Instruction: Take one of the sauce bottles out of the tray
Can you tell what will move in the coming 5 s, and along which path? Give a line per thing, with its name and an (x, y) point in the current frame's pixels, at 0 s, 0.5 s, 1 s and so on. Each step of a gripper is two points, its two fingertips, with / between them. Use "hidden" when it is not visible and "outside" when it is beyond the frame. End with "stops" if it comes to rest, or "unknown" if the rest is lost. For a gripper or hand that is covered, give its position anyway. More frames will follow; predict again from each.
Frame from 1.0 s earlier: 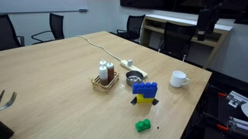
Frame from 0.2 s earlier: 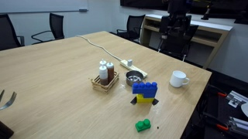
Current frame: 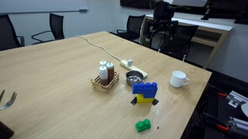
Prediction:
squeeze bottle half full of brown sauce: (103, 76) (103, 76) (103, 76) (103, 76) (103, 76) (103, 76) (103, 76) (103, 75) (102, 74) (100, 72) (93, 68)
gripper: (165, 46)/(149, 47) (148, 52)/(129, 52) (148, 53)/(129, 53) (135, 61)/(116, 60) (116, 69)/(99, 65) (109, 71)/(94, 66) (109, 73)/(95, 69) (107, 74)/(97, 71) (106, 73)/(98, 71) (104, 69)/(96, 67) (97, 61)/(88, 58)

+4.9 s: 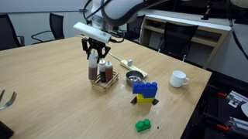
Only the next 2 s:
squeeze bottle half full of brown sauce: (93, 66) (92, 78) (96, 86) (100, 94) (103, 100)
gripper: (98, 62)/(89, 59) (96, 70)/(86, 68) (108, 88)/(98, 88) (113, 87)/(97, 88) (115, 82)/(95, 83)

